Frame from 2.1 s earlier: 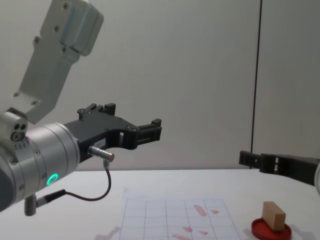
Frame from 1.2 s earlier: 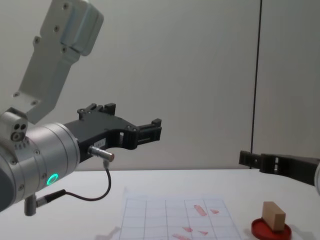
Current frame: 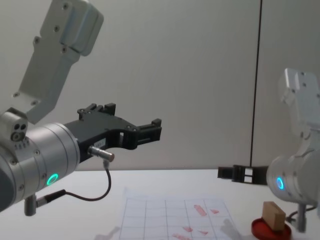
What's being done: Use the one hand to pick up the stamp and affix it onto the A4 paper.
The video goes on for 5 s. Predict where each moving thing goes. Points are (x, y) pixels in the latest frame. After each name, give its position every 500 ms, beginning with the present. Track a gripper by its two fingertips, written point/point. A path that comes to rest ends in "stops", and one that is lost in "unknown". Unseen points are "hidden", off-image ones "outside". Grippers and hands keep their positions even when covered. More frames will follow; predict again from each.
wooden block stamp: (274, 216) (274, 216) (274, 216) (274, 216) (274, 216) (274, 216) (274, 216) (274, 216) (280, 216) (283, 216) (283, 214)
round red ink pad: (271, 230) (271, 230) (271, 230) (271, 230) (271, 230) (271, 230) (271, 230) (271, 230) (278, 230) (282, 230) (282, 230)
robot's right gripper: (223, 171)/(266, 177) (240, 166)/(285, 170) (254, 190)/(300, 194) (261, 199)/(308, 201) (262, 205)/(307, 205) (259, 207)/(303, 206) (256, 210)/(300, 208) (259, 213)/(295, 212) (270, 214)/(285, 213) (272, 214)/(282, 214) (273, 214)/(283, 214)

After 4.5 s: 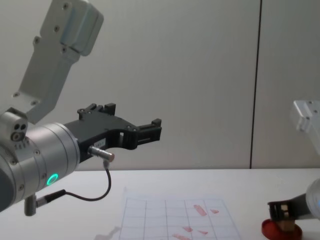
wooden block stamp: (283, 216) (283, 214) (283, 212) (286, 217) (289, 223) (289, 224) (286, 216) (265, 187) (242, 167) (223, 163) (210, 167)
robot's right gripper: (272, 214)/(282, 214) (273, 214)/(283, 214) (272, 211)/(282, 211) (275, 216)/(285, 215) (278, 223)/(288, 223) (279, 226)/(289, 226) (274, 214)/(284, 214) (255, 176)/(264, 176) (229, 165)/(237, 165) (212, 161)/(220, 160) (198, 167)/(206, 166)

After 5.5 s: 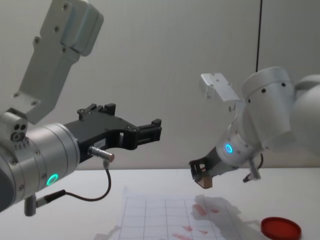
wooden block stamp: (203, 177) (206, 185) (210, 190) (210, 193) (211, 197) (214, 201) (216, 205) (217, 205) (215, 197) (214, 175) (223, 160)
white grid paper: (178, 223) (178, 223) (178, 223) (178, 223) (179, 223) (180, 226) (182, 229) (182, 229) (180, 227) stops
robot's right gripper: (195, 176)/(203, 175) (198, 184)/(206, 183) (201, 189)/(209, 188) (202, 191)/(210, 190) (203, 195)/(211, 194) (205, 201)/(214, 200) (208, 207)/(217, 206) (209, 211)/(218, 210) (206, 200)/(214, 200) (204, 165)/(213, 165) (214, 154)/(222, 154)

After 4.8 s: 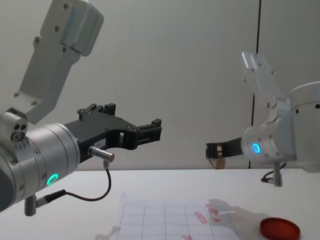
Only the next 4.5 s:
wooden block stamp: (216, 157) (236, 166) (260, 180) (275, 192) (285, 203) (287, 211) (289, 218) (290, 221) stops
robot's right gripper: (208, 153)/(217, 153) (230, 165)/(238, 165) (253, 178)/(262, 177) (270, 191)/(279, 190) (275, 202)/(284, 201) (277, 208)/(286, 207) (269, 212)/(294, 209) (261, 212)/(302, 206) (253, 187)/(294, 184) (250, 160)/(291, 159)

